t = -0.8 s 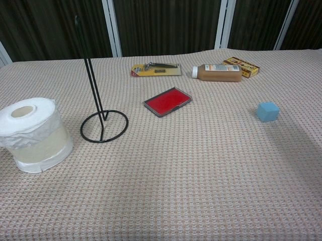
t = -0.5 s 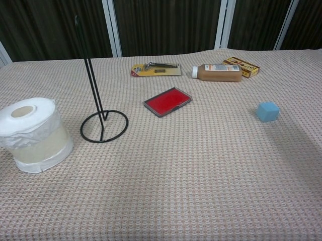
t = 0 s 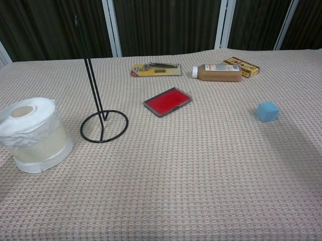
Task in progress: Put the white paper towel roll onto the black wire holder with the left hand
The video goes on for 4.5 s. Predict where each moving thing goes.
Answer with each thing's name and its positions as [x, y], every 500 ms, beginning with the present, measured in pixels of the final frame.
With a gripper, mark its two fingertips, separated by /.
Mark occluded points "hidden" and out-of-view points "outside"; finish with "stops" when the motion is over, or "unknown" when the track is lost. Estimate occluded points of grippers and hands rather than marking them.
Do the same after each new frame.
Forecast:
white paper towel roll: [35, 135] [35, 133] [34, 128] [10, 45] hidden [72, 0] [77, 4] [80, 16] [85, 44] [101, 110]
left gripper: outside [25, 145]/[21, 96] [29, 131]/[26, 97] outside outside outside [68, 0]/[58, 0] [71, 3]/[60, 0] [66, 11]/[53, 4] [27, 26]/[15, 22]

